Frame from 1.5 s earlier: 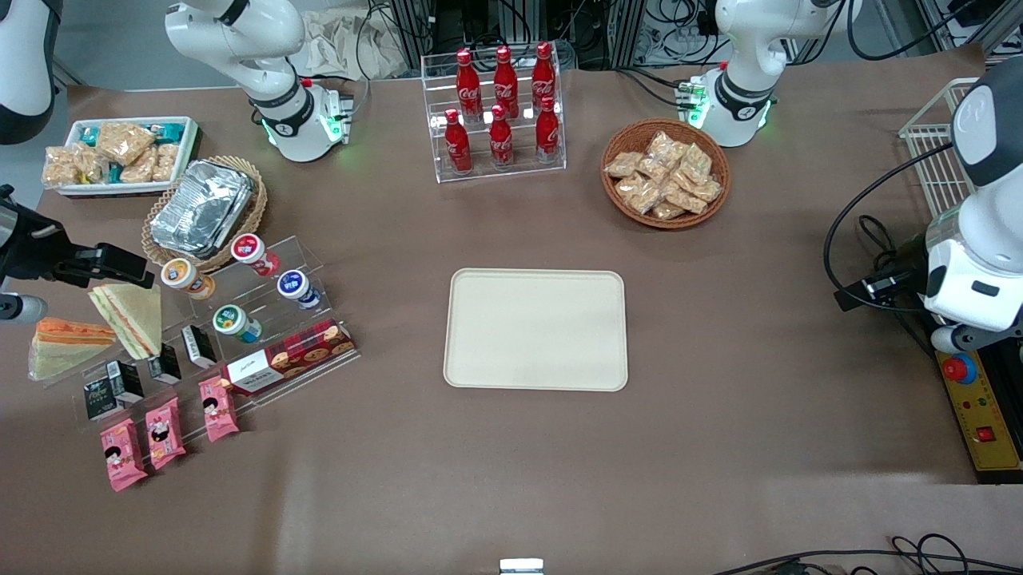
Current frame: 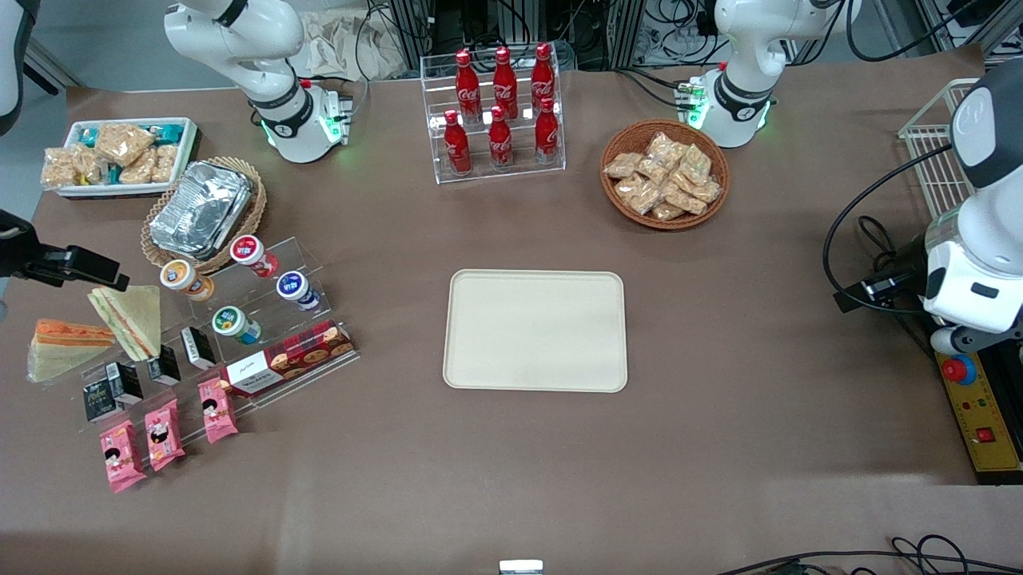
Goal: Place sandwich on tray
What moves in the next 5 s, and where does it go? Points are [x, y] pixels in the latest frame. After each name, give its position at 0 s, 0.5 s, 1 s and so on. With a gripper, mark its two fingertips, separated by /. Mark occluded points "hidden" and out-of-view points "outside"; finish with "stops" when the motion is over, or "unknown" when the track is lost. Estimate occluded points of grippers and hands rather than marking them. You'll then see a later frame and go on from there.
gripper: [68, 279]/[126, 283] [33, 274]/[87, 284] [31, 276]/[85, 287] [16, 285]/[69, 300] outside/[15, 306] [13, 286]/[24, 330] [19, 299]/[24, 343] [39, 307]/[45, 348] [49, 311]/[55, 351] [59, 317]/[65, 350] [60, 327]/[64, 347]

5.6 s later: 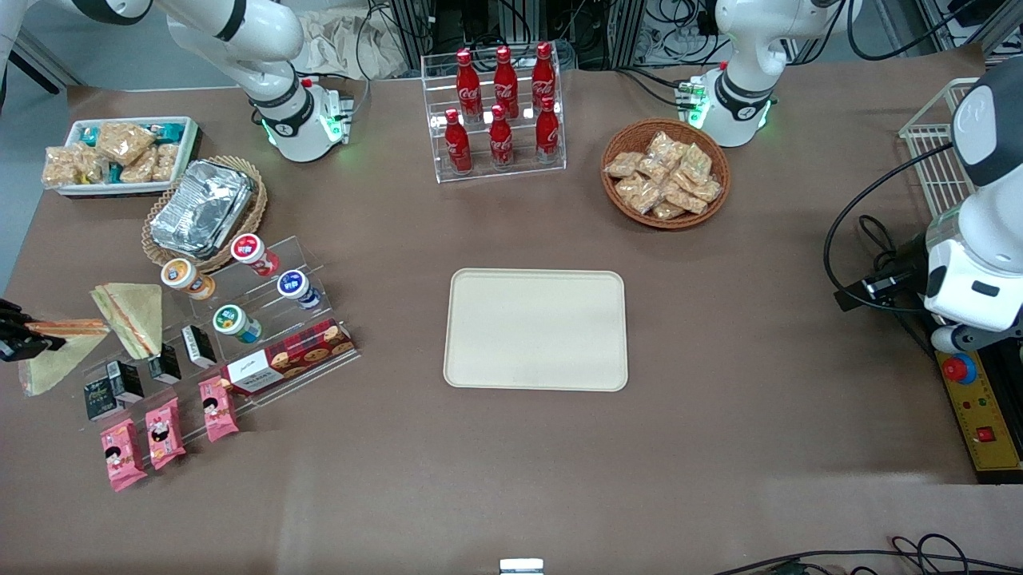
wrapped sandwich with orange filling: [58, 351] [113, 358] [169, 365] [248, 365] [361, 354] [454, 352] [506, 352] [525, 346] [524, 353] [514, 358] [513, 358]
gripper: [52, 331]/[62, 345] [48, 344]/[62, 354] [104, 348]/[122, 354] [244, 330]/[266, 327] [344, 314]/[365, 305] [426, 325]/[443, 311] [473, 341]/[485, 326] [499, 338]/[506, 323] [498, 351]/[504, 335] [490, 364]/[502, 337] [450, 371]/[478, 334]

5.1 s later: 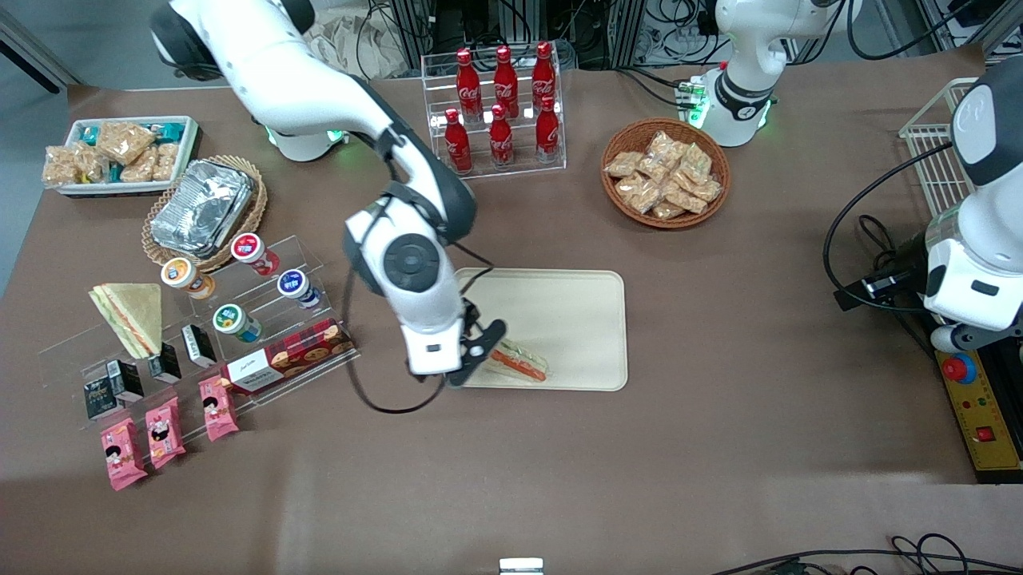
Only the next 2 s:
gripper: [431, 372]/[464, 335] [345, 367]/[390, 336] [212, 358]/[264, 337] [108, 306]/[164, 290] [59, 260]/[119, 251]

